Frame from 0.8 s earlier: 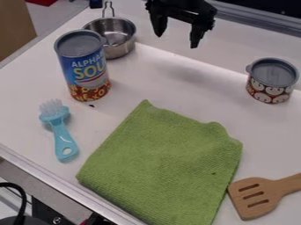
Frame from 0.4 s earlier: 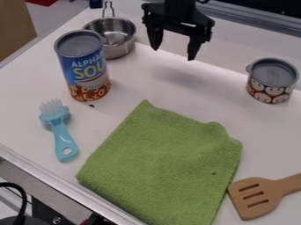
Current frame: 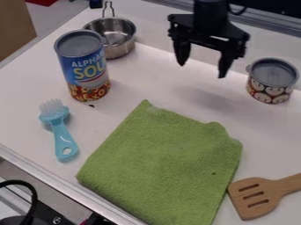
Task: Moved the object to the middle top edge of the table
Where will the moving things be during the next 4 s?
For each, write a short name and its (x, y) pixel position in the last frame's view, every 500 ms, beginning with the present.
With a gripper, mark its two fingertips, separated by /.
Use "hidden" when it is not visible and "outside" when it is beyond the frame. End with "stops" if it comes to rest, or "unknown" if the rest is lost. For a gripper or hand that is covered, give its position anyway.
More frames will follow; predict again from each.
small red mushroom can: (272, 81) (272, 81) (272, 81) (272, 81) (265, 77) (244, 66) (228, 60) (208, 46) (203, 42)
black robot gripper: (182, 65)/(221, 78) (225, 85)/(270, 95) (257, 102)/(299, 109) (264, 108)/(299, 106) (260, 99)/(296, 94) (240, 86)/(274, 79) (223, 81)/(256, 75) (198, 67)/(230, 65) (191, 64)/(224, 63)

